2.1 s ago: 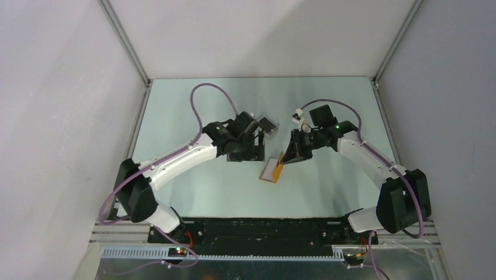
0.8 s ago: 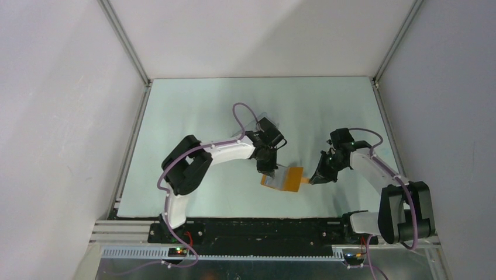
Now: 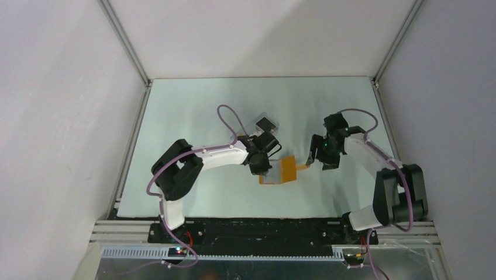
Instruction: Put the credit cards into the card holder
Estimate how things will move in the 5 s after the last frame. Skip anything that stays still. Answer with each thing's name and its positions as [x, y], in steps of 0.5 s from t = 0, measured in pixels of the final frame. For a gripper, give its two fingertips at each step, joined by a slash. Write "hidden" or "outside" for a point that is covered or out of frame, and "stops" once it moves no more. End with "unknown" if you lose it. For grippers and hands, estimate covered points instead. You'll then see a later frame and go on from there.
robot's left gripper: [264, 173]/[264, 173] [263, 172]/[263, 172] [263, 172]/[263, 172] [263, 172]/[263, 172] [260, 171]/[267, 170] [260, 168]/[264, 167] [250, 168]/[259, 167] [266, 155]/[266, 155] [264, 166]/[264, 166] [270, 167]/[271, 167] [270, 168]/[279, 166]
robot's right gripper: [308, 164]/[322, 168] [293, 158]/[294, 158] [275, 172]/[275, 172] [291, 172]/[291, 172] [293, 173]/[293, 173] [292, 173]/[292, 173] [292, 173]/[292, 173] [292, 173]/[292, 173] [292, 173]/[292, 173] [288, 174]/[289, 174] [284, 162]/[296, 163]

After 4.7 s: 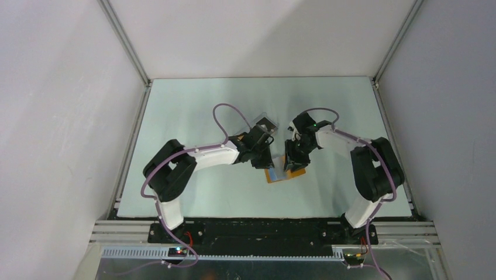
robot's right gripper: [285, 171]/[291, 171] [284, 164]/[295, 165] [281, 174]/[295, 173] [286, 174]/[294, 173] [292, 166]/[299, 166] [287, 167]/[296, 167] [281, 176]/[295, 172] [284, 179]/[299, 174] [285, 177]/[299, 173] [293, 166]/[299, 166] [284, 169]/[295, 169]

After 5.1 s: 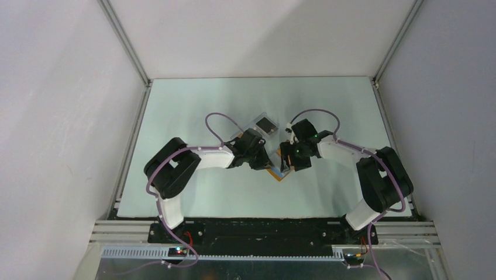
orange card holder: [282, 161] [281, 159] [281, 157] [280, 156] [276, 161] [272, 166] stops
robot's left gripper: [270, 166]/[272, 166] [271, 166]/[273, 165] [272, 167]/[273, 166] [272, 166]/[273, 166] [269, 167]/[273, 165] [260, 160]/[268, 157] [265, 172]/[266, 172] [269, 172]/[269, 172] [264, 173]/[264, 173] [256, 170]/[258, 170] [251, 151]/[258, 149]
robot's right gripper: [282, 171]/[294, 170] [278, 172]/[293, 167] [287, 162]/[298, 160] [285, 148]/[296, 146] [287, 152]/[296, 150] [284, 169]/[293, 167] [282, 175]/[292, 173] [284, 163]/[295, 165] [287, 166]/[296, 165] [286, 167]/[296, 165] [282, 153]/[294, 153]

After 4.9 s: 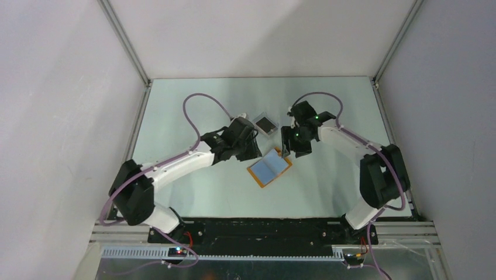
robot's left gripper: [255, 156]/[260, 154] [239, 151]/[246, 148] [227, 149]/[234, 146] [232, 145]/[238, 143] [230, 141]/[239, 138] [237, 139]/[240, 138] stops
robot's right gripper: [283, 157]/[295, 157] [277, 152]/[288, 152] [259, 130]/[269, 130] [251, 127]/[260, 128] [252, 131]/[259, 132] [256, 138]/[263, 138] [258, 138]/[264, 139] [253, 134]/[257, 135] [253, 138]/[255, 138] stops

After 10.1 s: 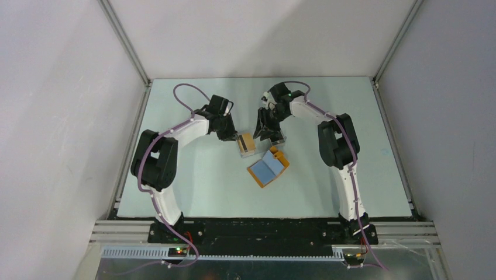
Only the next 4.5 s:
gold credit card with black stripe: [246, 142] [246, 142] [246, 142] [245, 142] [245, 142] [245, 141] [243, 140] [245, 136] [247, 132] [248, 128]
robot's left gripper: [237, 139]/[238, 139] [237, 139]/[238, 139] [237, 139]/[238, 139] [237, 139]/[238, 139] [237, 139]/[238, 139] [237, 139]/[238, 139] [237, 139]/[238, 139] [237, 139]/[238, 139] [234, 140]/[240, 137] [228, 132]/[238, 128]
robot's right gripper: [254, 138]/[260, 140] [254, 142]/[259, 143] [253, 145]/[256, 145] [253, 145]/[254, 145] [252, 145]/[252, 145] [250, 143]/[250, 143] [245, 140]/[246, 141] [245, 141]/[246, 141] [246, 142]/[246, 142] [250, 130]/[250, 130]

